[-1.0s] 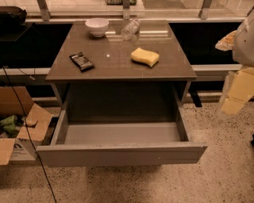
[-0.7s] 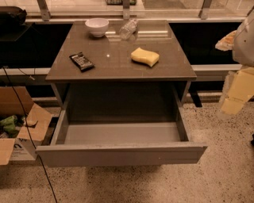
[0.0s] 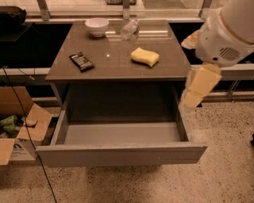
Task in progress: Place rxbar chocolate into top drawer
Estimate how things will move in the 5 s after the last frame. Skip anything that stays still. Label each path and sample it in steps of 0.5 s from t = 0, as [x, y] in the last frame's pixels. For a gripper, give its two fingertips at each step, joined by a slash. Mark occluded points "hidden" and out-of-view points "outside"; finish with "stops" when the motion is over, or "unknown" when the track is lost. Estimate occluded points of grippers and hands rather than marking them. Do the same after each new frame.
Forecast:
robot gripper: [184, 109]/[182, 44] [158, 100]/[158, 40] [132, 87]/[134, 34] [126, 85]/[129, 33] [108, 79]/[114, 28] [91, 74]/[99, 29] [83, 72]/[93, 31] [81, 72]/[92, 35] [79, 71]/[91, 38] [79, 73]/[91, 43] [78, 75]/[89, 48]

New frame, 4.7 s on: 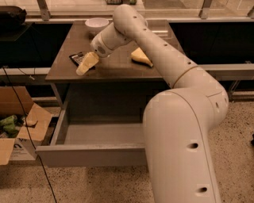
black rxbar chocolate bar: [82, 62] [82, 62] [80, 62] [77, 63] [74, 63] [74, 57] [80, 55] [92, 77] [104, 99] [112, 113] [114, 120]
robot gripper: [79, 73]/[91, 44] [77, 75]/[88, 49] [77, 74]/[85, 53] [77, 70]/[82, 56] [77, 67]/[79, 59] [78, 62]/[80, 52] [85, 61]/[87, 48] [97, 83]/[99, 70] [108, 105]/[110, 92] [116, 120]/[118, 107] [118, 125]/[120, 114]

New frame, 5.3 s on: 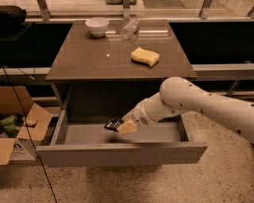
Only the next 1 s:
black rxbar chocolate bar: [116, 126] [119, 131] [121, 133]
robot gripper: [119, 130]/[121, 121] [122, 136]/[124, 127] [124, 137]/[126, 128]

